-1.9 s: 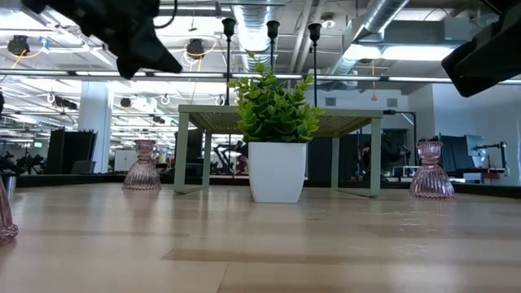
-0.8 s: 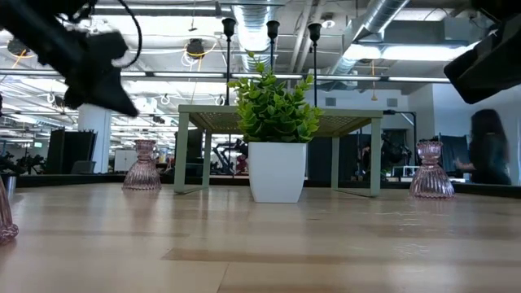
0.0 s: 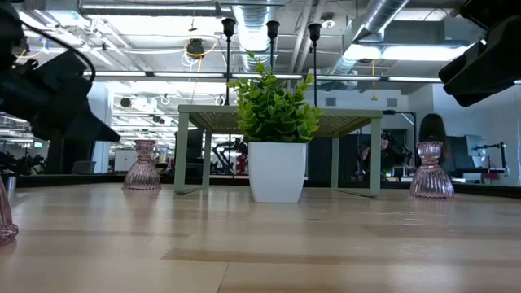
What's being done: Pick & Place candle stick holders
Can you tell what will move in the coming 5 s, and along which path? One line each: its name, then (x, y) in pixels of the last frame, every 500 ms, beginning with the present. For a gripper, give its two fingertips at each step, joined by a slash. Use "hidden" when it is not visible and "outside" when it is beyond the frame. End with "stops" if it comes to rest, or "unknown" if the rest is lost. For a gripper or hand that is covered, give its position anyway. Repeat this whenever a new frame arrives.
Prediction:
pink ribbed glass candle holder: (142, 166) (142, 166) (142, 166) (142, 166) (142, 166) (142, 166) (142, 166) (143, 166) (146, 167) (147, 167) (143, 151)
robot's left gripper: (118, 137)/(118, 137) (117, 148)/(118, 148) (118, 154)/(124, 153) (116, 155)/(134, 155) (120, 162)/(142, 158) (127, 156)/(148, 154) (134, 168)/(156, 168) (143, 177)/(163, 177) (145, 175)/(162, 175) (147, 175)/(162, 175) (136, 165)/(148, 164)

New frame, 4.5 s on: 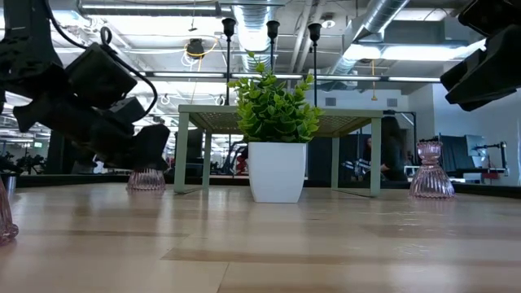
pink ribbed glass candle holder: (147, 167) (143, 151) (139, 135) (134, 120) (170, 101) (206, 83) (227, 74) (226, 79) (226, 84) stops
robot's left gripper: (147, 175)/(162, 175) (136, 165)/(148, 164) (142, 146)/(147, 141) (149, 116)/(153, 108) (171, 38)/(173, 24) (227, 38)/(234, 31) (237, 75)/(245, 70) (232, 84)/(240, 80) (230, 86)/(239, 82) (228, 83)/(241, 78) (229, 54)/(243, 41)

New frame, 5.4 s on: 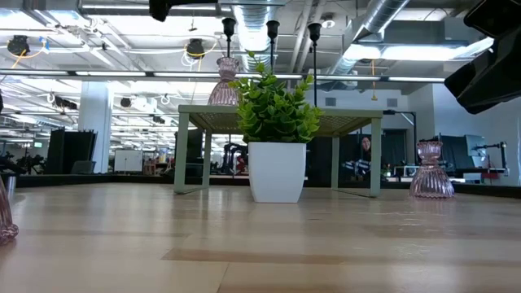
pink ribbed glass candle holder: (225, 86) (225, 86) (225, 86) (225, 86) (225, 86) (231, 86) (233, 86) (243, 84) (255, 82) (265, 83) (271, 87)
robot's left gripper: (217, 0)/outside (244, 50)/(244, 49) (240, 62)/(241, 62) (226, 41)/(226, 41) (222, 57)/(222, 57) (240, 92)/(240, 92) (216, 75)/(216, 75) (220, 84)/(220, 84) (240, 79)/(240, 79) (254, 83)/(254, 83) (262, 77)/(262, 77)

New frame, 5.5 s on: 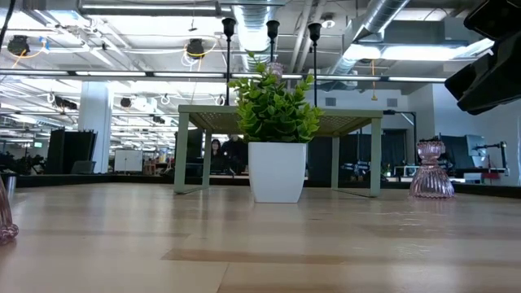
pink ribbed glass candle holder: (3, 203) (3, 203) (3, 203) (2, 206) (2, 208) (1, 210) (1, 210) (2, 188) (8, 159) (24, 152) (39, 144)
robot's left gripper: (217, 3)/(217, 3) outside outside outside outside outside outside outside (43, 75)/outside (47, 69)/outside (82, 69)/(26, 17)
robot's right gripper: (461, 106)/(461, 106) (456, 88)/(456, 88) (449, 81)/(449, 81) (447, 71)/(447, 71) (447, 72)/(447, 72) (443, 72)/(443, 72) (443, 72)/(443, 72) (430, 76)/(430, 76) (430, 80)/(430, 80) stops

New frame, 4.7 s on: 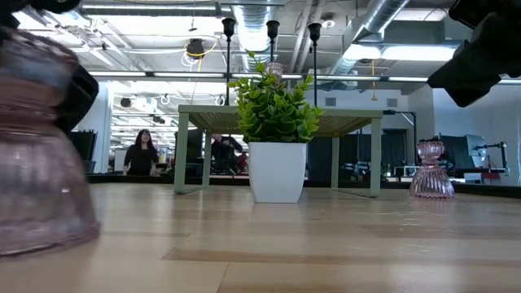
pink ribbed glass candle holder: (33, 151) (43, 140) (65, 110) (153, 29) (183, 32) (211, 26) (222, 30) (223, 63) (228, 84) (230, 88) (230, 88)
robot's left gripper: (66, 70)/outside (71, 64)/(9, 10) (105, 52)/(70, 5) outside (210, 13)/outside (216, 1)/outside (221, 7)/outside (220, 49)/(228, 43) (226, 80)/(236, 75) stops
robot's right gripper: (430, 83)/(430, 83) (431, 83)/(431, 83) (437, 86)/(437, 86) (453, 104)/(453, 104) (465, 106)/(465, 106) (463, 107)/(463, 107) (453, 112)/(453, 112) stops

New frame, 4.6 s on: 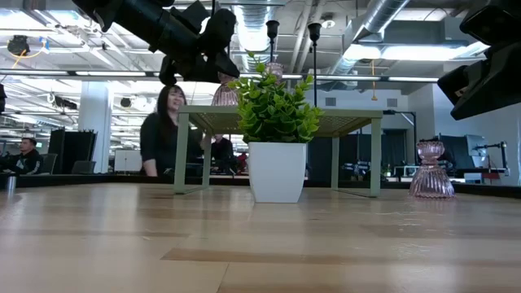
robot's left gripper: (227, 83)/(237, 77) (227, 82)/(240, 74) (230, 50)/(243, 39) (231, 12)/(236, 2) outside outside outside outside outside outside outside
robot's right gripper: (454, 115)/(454, 115) (454, 115)/(454, 115) (454, 115)/(454, 115) (454, 115)/(454, 115) (439, 98)/(439, 98) (465, 84)/(465, 84) (442, 140)/(442, 140) (435, 162)/(435, 162) (499, 191)/(499, 191) (470, 185)/(475, 184) (428, 171)/(449, 168)

